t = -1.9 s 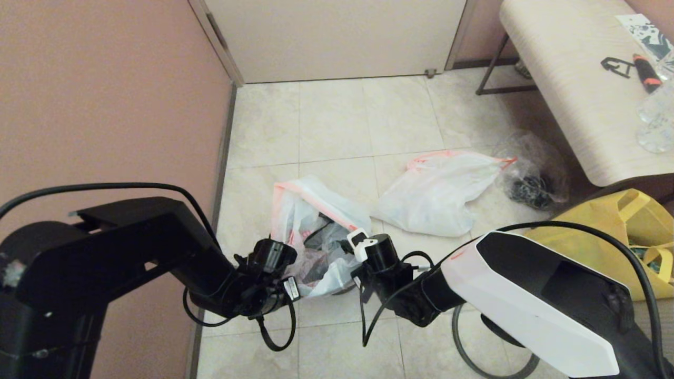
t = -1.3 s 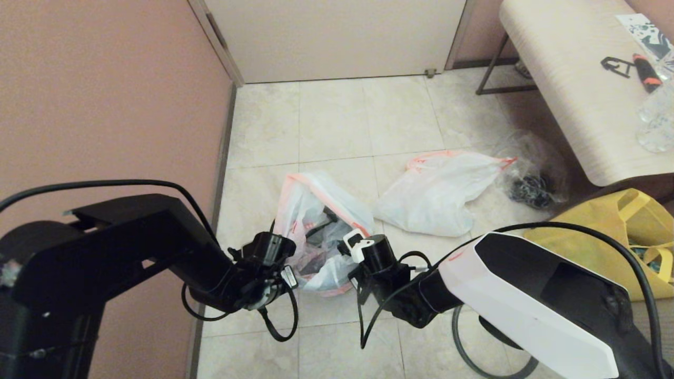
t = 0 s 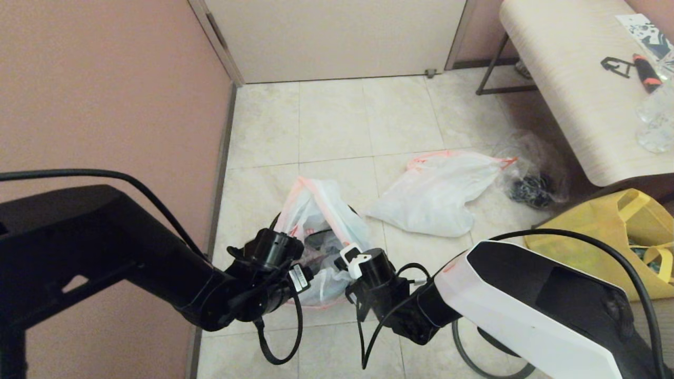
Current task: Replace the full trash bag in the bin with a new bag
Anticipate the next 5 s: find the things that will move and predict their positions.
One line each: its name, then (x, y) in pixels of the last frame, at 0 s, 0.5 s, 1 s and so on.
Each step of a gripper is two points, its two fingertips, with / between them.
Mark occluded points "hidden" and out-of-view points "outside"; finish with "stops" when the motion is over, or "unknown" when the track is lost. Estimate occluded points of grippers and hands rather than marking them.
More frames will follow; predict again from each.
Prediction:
white drawstring trash bag: (321, 242) (322, 242) (322, 241) (323, 241) (327, 241) (329, 240) (330, 235) (329, 228) (327, 228) (332, 233) (333, 235)
round black trash bin: (320, 248) (321, 248) (322, 247) (323, 246) (326, 247) (328, 247) (327, 243) (326, 237) (326, 235) (329, 240) (332, 241)
robot's left gripper: (270, 295)/(310, 274) (269, 292)/(307, 271) (283, 286)/(294, 280) (286, 278)/(292, 275) (286, 278)/(292, 275) (284, 271)/(289, 269) (286, 262)/(290, 259) (285, 262)/(289, 259) stops
robot's right gripper: (349, 283)/(380, 260) (348, 282)/(380, 259) (347, 282)/(380, 258) (347, 279)/(381, 256) (350, 286)/(385, 261) (348, 282)/(384, 259) (350, 278)/(386, 256) (360, 269)/(376, 259) (362, 264)/(369, 259) (350, 281)/(375, 263) (347, 295)/(378, 266)

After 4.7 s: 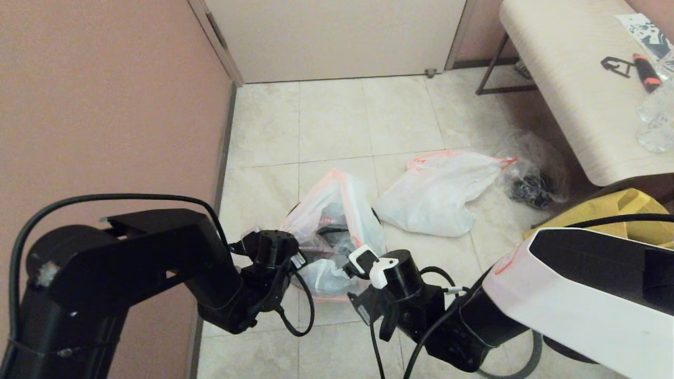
robot's right gripper: (350, 292)/(378, 269) (348, 290)/(374, 266) (365, 277)/(366, 276) (365, 284)/(365, 283) (353, 280)/(353, 280) (376, 276)/(376, 275) (368, 282)/(387, 265) (352, 289)/(375, 266) (345, 274)/(346, 273) (344, 276)/(345, 275) (360, 263)/(361, 262)

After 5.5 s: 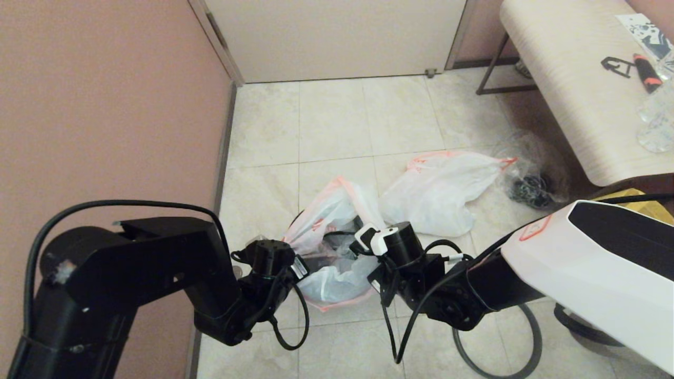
white drawstring trash bag: (337, 245) (340, 247) (342, 249) (346, 254) (352, 259) (358, 268) (361, 274) (363, 281) (366, 287) stops
round black trash bin: (336, 247) (336, 248) (338, 252) (341, 257) (349, 264) (357, 275) (361, 281) (363, 286) (366, 291) (366, 294) (367, 296)
robot's left gripper: (292, 267)/(296, 264) (292, 267)/(296, 264) (294, 270)/(298, 267) (298, 275)/(302, 273) (302, 279)/(307, 277) (308, 283)/(313, 281) (310, 287)/(315, 286) (314, 288)/(318, 286) (316, 291)/(321, 290) stops
robot's right gripper: (386, 258)/(387, 257) (398, 267)/(398, 266) (399, 239)/(400, 238) (398, 218)/(399, 218) (384, 216)/(384, 216) (365, 217)/(365, 217) (361, 211)/(361, 210) (361, 219)/(361, 219) (351, 217)/(351, 217) (348, 241)/(349, 240) (340, 244)/(341, 243)

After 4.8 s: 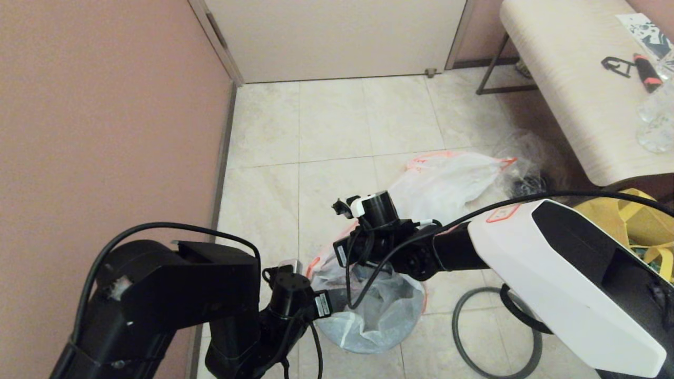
white drawstring trash bag: (366, 291) (368, 292) (368, 298) (365, 295) (358, 285) stops
round black trash bin: (366, 296) (367, 297) (368, 301) (365, 297) (357, 287) stops
robot's left gripper: (317, 292)/(321, 292) (317, 293)/(321, 292) (316, 297)/(321, 296) (310, 296)/(314, 295) (301, 284)/(306, 284) (301, 286)/(307, 285) (291, 286)/(320, 285) (277, 277)/(302, 275) (277, 290)/(278, 290) (280, 302)/(280, 302) (282, 307)/(283, 307)
robot's right gripper: (342, 240)/(343, 240) (337, 239)/(337, 238) (353, 225)/(354, 224) (381, 225)/(381, 224) (411, 217)/(412, 217) (439, 224)/(440, 224) (438, 232)/(439, 231) (407, 240)/(408, 240) (359, 270)/(360, 269) (352, 276)/(353, 276) (368, 292)/(368, 292)

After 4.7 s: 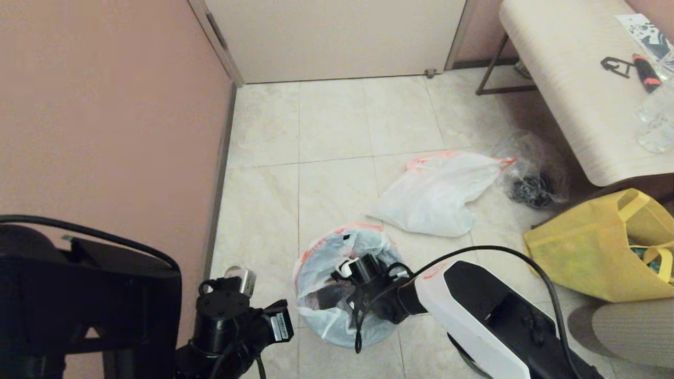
gray plastic bin ring: (497, 334) (497, 334) (497, 334) (497, 334) (497, 334) (497, 334) (497, 334) (490, 327) (493, 309) (504, 288) (483, 275)
robot's right gripper: (364, 286)/(365, 286) (361, 293)/(362, 293) (367, 280)/(367, 279) (493, 273)/(494, 273) (533, 296)/(534, 295) (527, 310)/(539, 305) (519, 306)/(542, 297) (522, 309)/(535, 304) (537, 311)/(537, 311) (550, 280)/(551, 280) (583, 234)/(584, 233)

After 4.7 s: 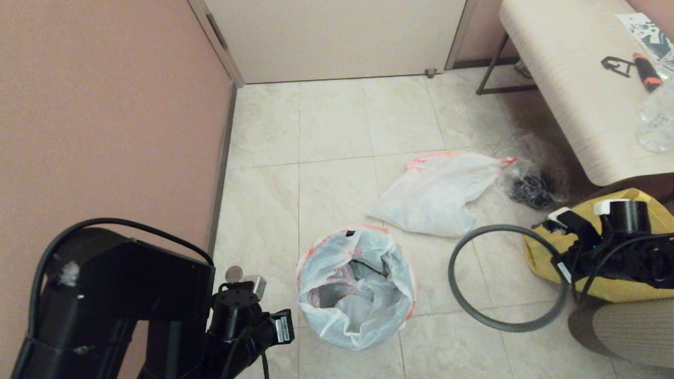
gray plastic bin ring: (509, 278) (461, 273) (412, 268) (371, 268) (354, 284) (355, 290) (356, 296) (355, 293) (354, 290) stops
robot's left gripper: (286, 315)/(286, 315) (286, 312)/(286, 312) (284, 300)/(285, 300) (287, 294)/(288, 294) (287, 297)/(288, 297) (286, 299)/(286, 299) (286, 298)/(287, 298) (288, 301)/(289, 301) stops
robot's right gripper: (563, 259)/(564, 259) (573, 215)/(574, 215) (481, 231)/(482, 231) (424, 244)/(425, 244) (407, 260)/(408, 260) (406, 268)/(407, 268) (408, 268)/(409, 268) (400, 264)/(401, 264) (402, 262)/(403, 262) stops

